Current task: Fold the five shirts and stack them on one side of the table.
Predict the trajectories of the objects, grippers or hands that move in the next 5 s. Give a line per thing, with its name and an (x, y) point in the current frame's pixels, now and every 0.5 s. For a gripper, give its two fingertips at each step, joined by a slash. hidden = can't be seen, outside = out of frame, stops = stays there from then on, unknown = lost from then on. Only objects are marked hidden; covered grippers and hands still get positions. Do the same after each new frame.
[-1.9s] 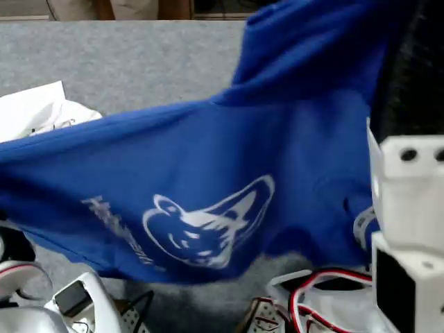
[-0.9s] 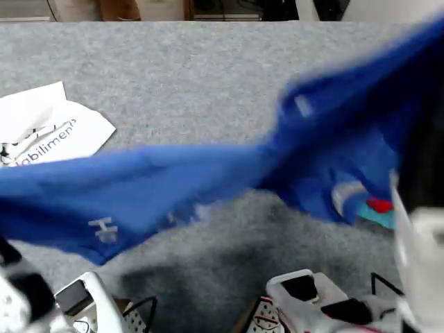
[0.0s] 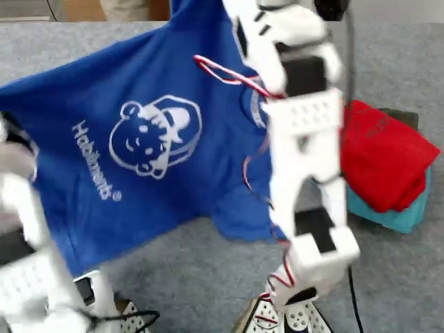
blue T-shirt: (157, 136) (161, 140) (168, 154) (174, 168) (178, 175) stops
left gripper: (6, 112)/(10, 112) (33, 87)/(38, 87) (51, 120)/(55, 121) (70, 152)/(73, 154) (79, 181)/(82, 184) (80, 203)/(83, 205) (86, 217)/(89, 220) (83, 219)/(87, 219) (72, 210)/(80, 202) (69, 203)/(79, 190) (70, 200)/(80, 187)
right gripper: outside (223, 2)/(229, 1) (238, 50)/(243, 48) (253, 98)/(257, 95) (265, 145)/(269, 142) (272, 185)/(277, 182) (277, 209)/(281, 206) (268, 210)/(274, 208) (242, 192)/(253, 195) (233, 191)/(245, 197) (233, 209)/(243, 213)

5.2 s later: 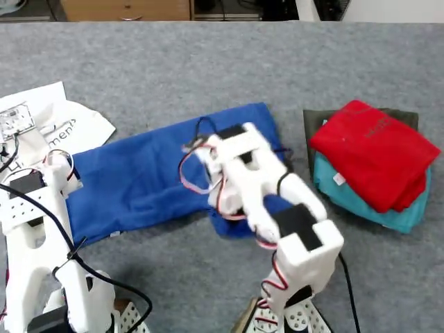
left gripper: (70, 200)/(80, 187) (73, 194)/(84, 181) (79, 181)/(90, 170) (82, 173)/(94, 163) (79, 170)/(92, 158) (77, 178)/(89, 165) (77, 182)/(88, 169) stops
right gripper: (232, 217)/(241, 221) (231, 201)/(242, 205) (240, 151)/(251, 154) (249, 130)/(259, 130) (251, 123)/(262, 123) (250, 106)/(263, 104) (258, 179)/(267, 170) (260, 234)/(268, 218) (260, 245)/(267, 227) (260, 241)/(265, 227) (260, 235)/(264, 228)

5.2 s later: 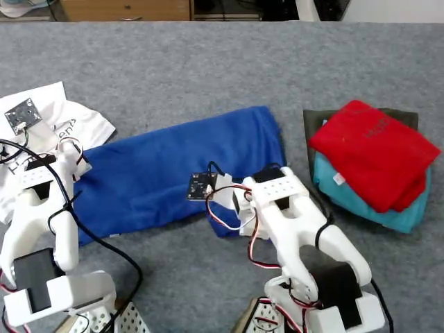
blue T-shirt: (176, 174) (172, 173) (165, 169) (164, 169) stops
left gripper: (79, 181)/(90, 169) (79, 181)/(90, 169) (79, 181)/(90, 169) (79, 181)/(90, 169) (79, 181)/(90, 169) (79, 181)/(90, 169) (79, 181)/(90, 169) (60, 187)/(74, 172) (42, 196)/(59, 181) (47, 202)/(63, 187) (55, 204)/(66, 193)
right gripper: (259, 232)/(263, 228) (253, 203)/(256, 198) (240, 166)/(244, 162) (232, 146)/(235, 142) (229, 148)/(233, 141) (225, 150)/(230, 140) (222, 144)/(228, 132) (249, 123)/(260, 117) (254, 126)/(268, 120) stops

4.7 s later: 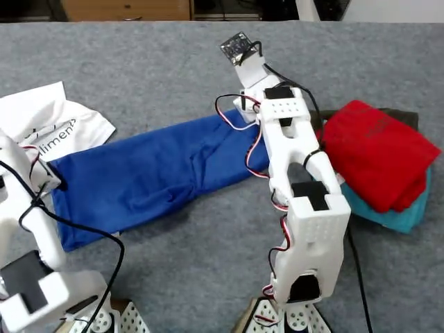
blue T-shirt: (162, 171) (161, 172) (160, 171) (167, 166) (190, 160) (205, 153) stops
left gripper: (51, 203)/(65, 189) (57, 205)/(67, 196) (58, 197)/(65, 191) (74, 164)/(80, 159) (154, 144)/(159, 142) (217, 130)/(223, 130) (234, 121)/(245, 118) (180, 124)/(195, 119) (104, 139)/(117, 134) (109, 149)/(121, 143) (117, 151)/(130, 138)
right gripper: (254, 128)/(268, 122) (256, 128)/(270, 122) (280, 112)/(294, 108) (331, 77)/(346, 76) (347, 77)/(362, 77) (360, 79)/(376, 81) (365, 82)/(381, 84) (315, 89)/(330, 88) (231, 106)/(244, 101) (211, 131)/(222, 127) (209, 138)/(218, 134)

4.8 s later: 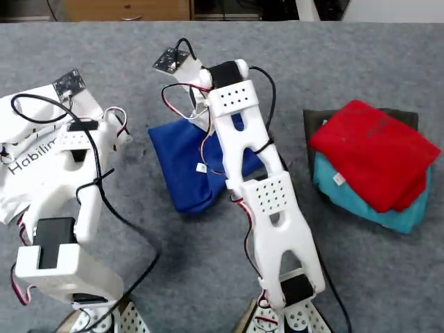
left gripper: (117, 151)/(130, 138) (117, 151)/(130, 138) (118, 151)/(131, 138) (118, 151)/(131, 138) (118, 151)/(131, 138) (118, 151)/(131, 138) (118, 151)/(131, 138) (118, 151)/(131, 138) (118, 151)/(131, 138) (118, 151)/(131, 138) (140, 147)/(155, 136)
right gripper: (210, 134)/(220, 130) (209, 146)/(214, 143) (232, 139)/(237, 136) (233, 140)/(237, 137) (233, 140)/(238, 138) (239, 144)/(244, 141) (250, 151)/(258, 149) (262, 159)/(271, 156) (255, 142)/(267, 139) (262, 176)/(273, 173) (270, 157)/(283, 154)

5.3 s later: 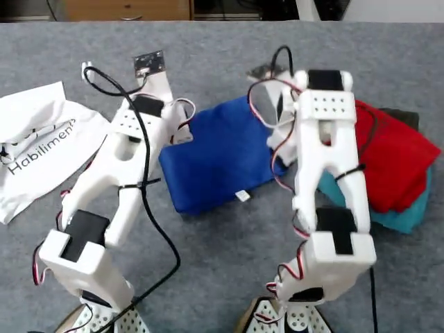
blue T-shirt: (214, 153) (214, 153) (214, 153) (214, 153) (213, 152) (212, 151) (259, 135) (338, 128) (363, 136) (368, 138) (364, 140)
left gripper: (173, 148)/(190, 140) (172, 152)/(189, 143) (147, 148)/(163, 137) (128, 144)/(142, 133) stops
right gripper: (277, 163)/(291, 162) (273, 171)/(287, 171) (272, 171)/(289, 173) (267, 169)/(287, 172) (250, 157)/(267, 162) (259, 153)/(265, 155) (298, 118)/(304, 120) (375, 119)/(380, 123) (410, 137)/(414, 141) (417, 141)/(422, 145) (419, 144)/(425, 151)

